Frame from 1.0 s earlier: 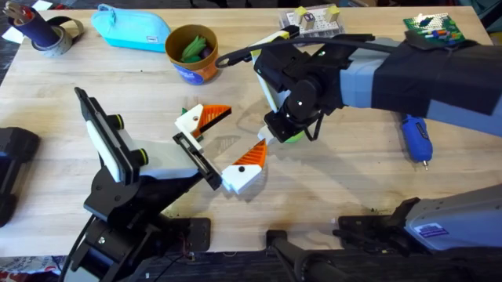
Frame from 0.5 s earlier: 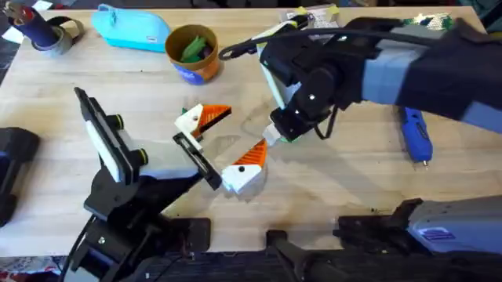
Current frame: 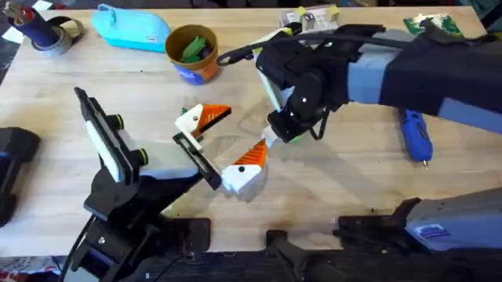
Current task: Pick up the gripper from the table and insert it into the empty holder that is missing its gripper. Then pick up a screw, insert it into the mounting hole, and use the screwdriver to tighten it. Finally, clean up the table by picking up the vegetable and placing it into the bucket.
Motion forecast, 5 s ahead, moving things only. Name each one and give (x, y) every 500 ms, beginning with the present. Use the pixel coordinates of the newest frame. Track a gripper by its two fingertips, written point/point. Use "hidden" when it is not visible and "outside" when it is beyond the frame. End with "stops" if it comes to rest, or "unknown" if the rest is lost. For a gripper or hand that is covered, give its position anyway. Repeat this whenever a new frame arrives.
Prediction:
right gripper: (278, 136)/(291, 118) (280, 137)/(291, 120) (282, 136)/(290, 124) (284, 134)/(289, 127) (285, 132)/(288, 128) (259, 124)/(261, 121) (232, 116)/(235, 113) (206, 109)/(209, 106) (202, 117)/(206, 114) stops

